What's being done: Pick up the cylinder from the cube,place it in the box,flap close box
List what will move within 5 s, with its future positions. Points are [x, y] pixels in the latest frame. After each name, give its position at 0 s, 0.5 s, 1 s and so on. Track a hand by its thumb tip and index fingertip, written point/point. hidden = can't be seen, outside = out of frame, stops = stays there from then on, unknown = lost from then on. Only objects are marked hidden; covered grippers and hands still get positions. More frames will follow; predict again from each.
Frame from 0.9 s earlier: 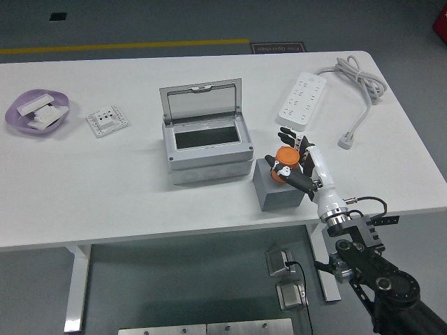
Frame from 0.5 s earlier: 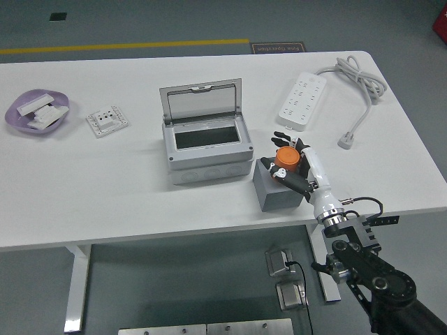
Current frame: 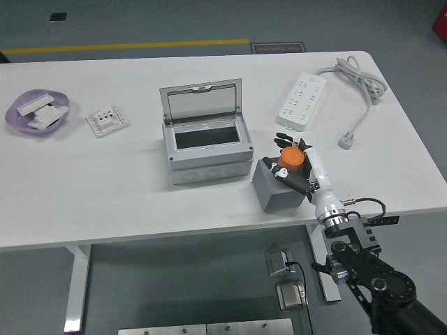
orange cylinder: [289, 165] [290, 165] [287, 163] [281, 148] [242, 129] [226, 125] [220, 127] [218, 133] [216, 137] [218, 140] [221, 139]
white and black robot hand: [264, 158]/[277, 134] [273, 156]/[273, 139] [272, 154]/[269, 140] [266, 142]/[260, 131] [226, 134]/[218, 121] [212, 136]/[203, 122] [208, 141]/[199, 126] [200, 145]/[193, 118] [178, 152]/[174, 112] [167, 138]/[163, 96] [183, 101]/[187, 60]
human hand on the left: outside outside [73, 59]/[66, 65] [110, 33]/[107, 36] [117, 29]/[114, 31] [119, 30]/[116, 33] stops
human hand on the right: outside outside [151, 43]/[156, 49] [189, 73]/[192, 85] [198, 91]/[196, 106] [201, 98]/[198, 113] stops

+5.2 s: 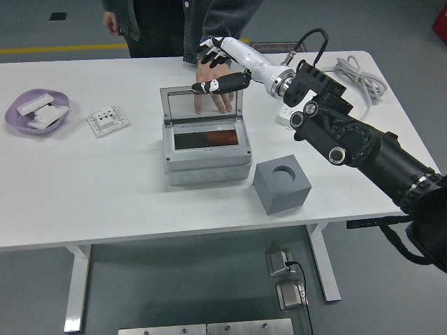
gray box with transparent flap: [206, 134] [207, 144] stops
white and black robot hand: [192, 87]/[200, 45] [214, 107]/[219, 77] [207, 113]/[211, 84] [200, 140]/[196, 107] [218, 138]/[219, 107] [261, 125]/[268, 95] [308, 116]/[318, 87] [324, 117]/[334, 91] [330, 119]/[339, 97] [339, 115]/[347, 96] [347, 110]/[355, 93]
human hand on the right: [202, 97]/[198, 113] [203, 95]/[198, 112] [203, 95]/[198, 112] [203, 96]/[198, 113] [165, 74]/[166, 86] [127, 53]/[135, 59] outside outside outside outside outside

